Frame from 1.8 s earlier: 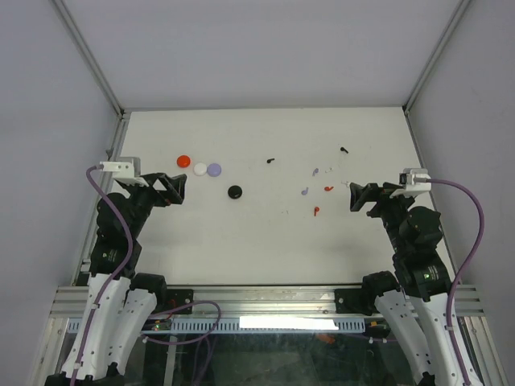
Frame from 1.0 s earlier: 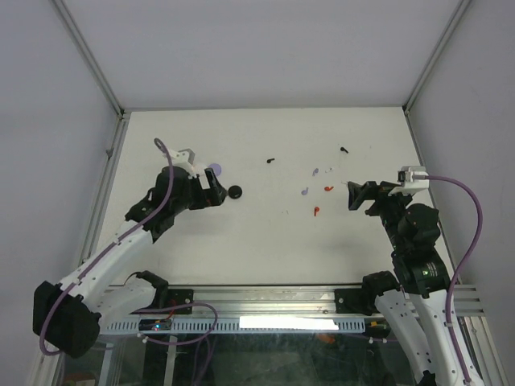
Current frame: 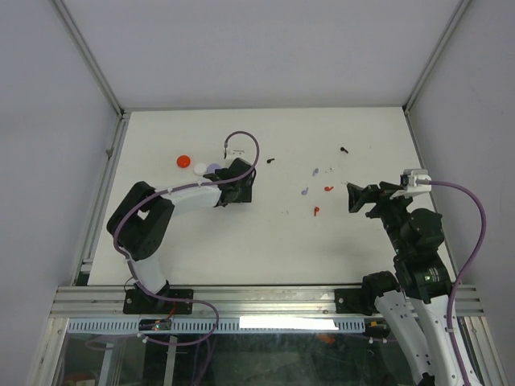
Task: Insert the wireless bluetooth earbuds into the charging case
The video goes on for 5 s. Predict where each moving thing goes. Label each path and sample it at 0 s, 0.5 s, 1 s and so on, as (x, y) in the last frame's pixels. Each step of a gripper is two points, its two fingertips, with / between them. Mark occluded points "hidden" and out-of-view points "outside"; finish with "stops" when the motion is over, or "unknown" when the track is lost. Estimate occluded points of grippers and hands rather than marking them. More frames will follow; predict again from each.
black round charging case: hidden hidden hidden hidden (271, 194) (272, 194) (271, 198) (267, 206) (266, 210) stops
robot's left gripper: (227, 195)/(245, 196) (228, 192)/(241, 192) (235, 193)/(247, 197) (257, 187)/(267, 198) (264, 189)/(272, 202) (268, 190)/(276, 203) (256, 185)/(267, 205) (259, 199)/(261, 210) (263, 209)/(263, 214) (262, 211)/(262, 216) (260, 213)/(260, 218)
robot's right gripper: (349, 183)/(379, 182) (341, 186)/(370, 182) (317, 189)/(341, 185) (283, 186)/(299, 183) (273, 194)/(283, 192) (270, 197)/(272, 196) (271, 199)/(272, 197) (268, 209)/(268, 206) (264, 213)/(265, 209) stops

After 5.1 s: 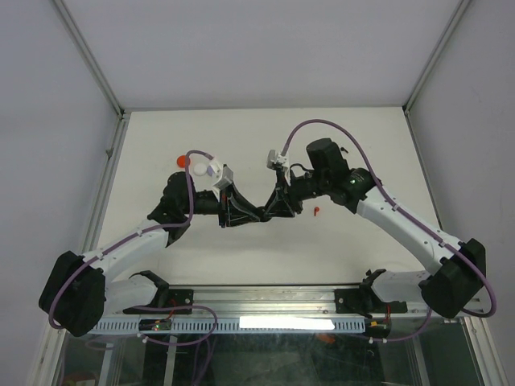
black round charging case: (264, 214) (264, 215) (264, 217) (265, 218) (265, 219) (264, 216) (261, 211) (251, 202) (239, 197) (234, 196) (234, 197)
black earbud: hidden hidden hidden hidden hidden (270, 160) (270, 160) (270, 160) hidden hidden (270, 172)
robot's left gripper: (260, 213)/(260, 218) (260, 213)/(260, 218) (261, 213)/(261, 221) (262, 219)/(262, 222) (262, 219)/(262, 223) (261, 217)/(262, 221) (260, 217)/(261, 222) (247, 207)/(249, 210) (233, 197)/(236, 199) stops
robot's right gripper: (264, 215)/(265, 209) (264, 216)/(264, 211) (264, 218)/(264, 214) (265, 220)/(265, 215) (265, 219)/(265, 214) (267, 214)/(268, 207) (268, 210)/(270, 202) (265, 199)/(271, 187) (268, 178)/(279, 170) (264, 161)/(274, 155) (266, 164)/(272, 160)

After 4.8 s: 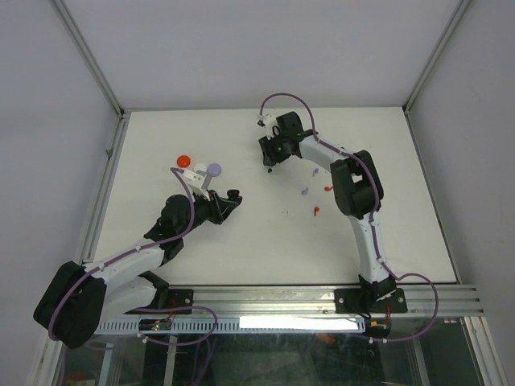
black earbud: (270, 170) (270, 178) (270, 186) (271, 187) (275, 187) (274, 190) hidden (258, 168) hidden hidden hidden
robot's left gripper: (233, 201)/(236, 203) (233, 201)/(236, 202) (233, 202)/(236, 204) (233, 203)/(236, 204) (233, 204)/(236, 205) (234, 204)/(237, 205) (235, 203)/(238, 205) (236, 194)/(239, 197) stops
robot's right gripper: (265, 163)/(272, 159) (266, 172)/(274, 168) (265, 179)/(275, 176) (270, 185)/(279, 184) (269, 185)/(276, 184) (273, 188)/(275, 187) (269, 183)/(271, 182) (261, 171)/(263, 170) (247, 176)/(249, 174) (238, 186)/(239, 185) (235, 189)/(236, 187)

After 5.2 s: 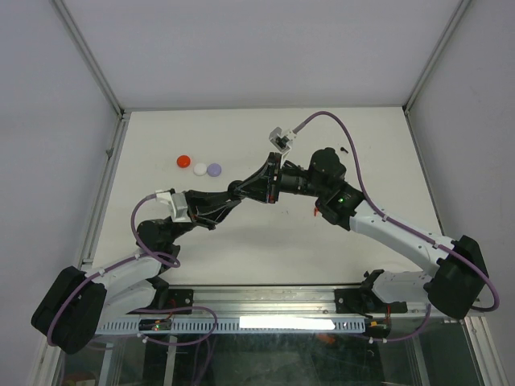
black earbud: hidden hidden hidden hidden hidden hidden (265, 234) (299, 239) (318, 235) hidden hidden
robot's right gripper: (234, 190)/(235, 188) (234, 191)/(234, 189) (236, 190)/(237, 188) (237, 192)/(237, 190) (238, 190)/(239, 187) (239, 191)/(240, 189) (238, 193)/(241, 189) (245, 192)/(251, 187) (278, 209)/(289, 205) (313, 238)/(325, 238) (309, 239)/(321, 240)

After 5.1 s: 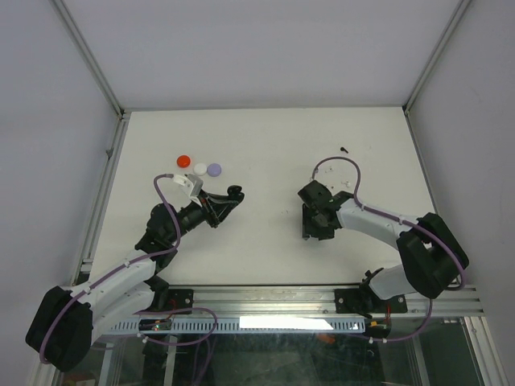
robot's right gripper: (307, 237)/(319, 238) (299, 225)/(310, 224) (296, 224)/(310, 219) (294, 221)/(309, 217) (298, 229)/(313, 226) (302, 228)/(313, 226) (303, 225)/(310, 224) (300, 222)/(303, 222) (275, 187)/(278, 186) (252, 177)/(254, 176) (236, 187)/(237, 185)

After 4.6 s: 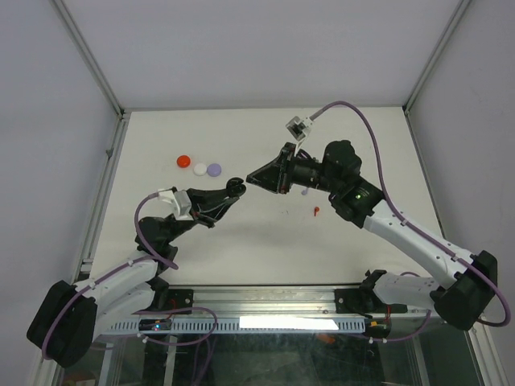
black round charging case: (236, 187) (236, 188) (236, 189) (235, 187) (233, 185) (234, 185) (235, 186) (239, 192) (240, 196) (241, 199) (240, 195)
robot's left gripper: (235, 190)/(238, 195) (236, 189)/(239, 195) (237, 190)/(239, 196) (236, 189)/(239, 194) (233, 186)/(235, 191) (234, 187)/(237, 192) (237, 189)/(239, 193) (241, 196)/(243, 200) (244, 204)/(245, 209) (244, 205)/(245, 210) (241, 198)/(242, 203)
robot's right gripper: (247, 178)/(248, 176) (234, 190)/(235, 188) (232, 191)/(233, 189) (232, 186)/(233, 185) (237, 184)/(238, 183) (234, 181)/(239, 180) (233, 186)/(239, 183) (236, 195)/(243, 189) (240, 208)/(245, 198) (241, 209)/(245, 198) (237, 200)/(246, 189)

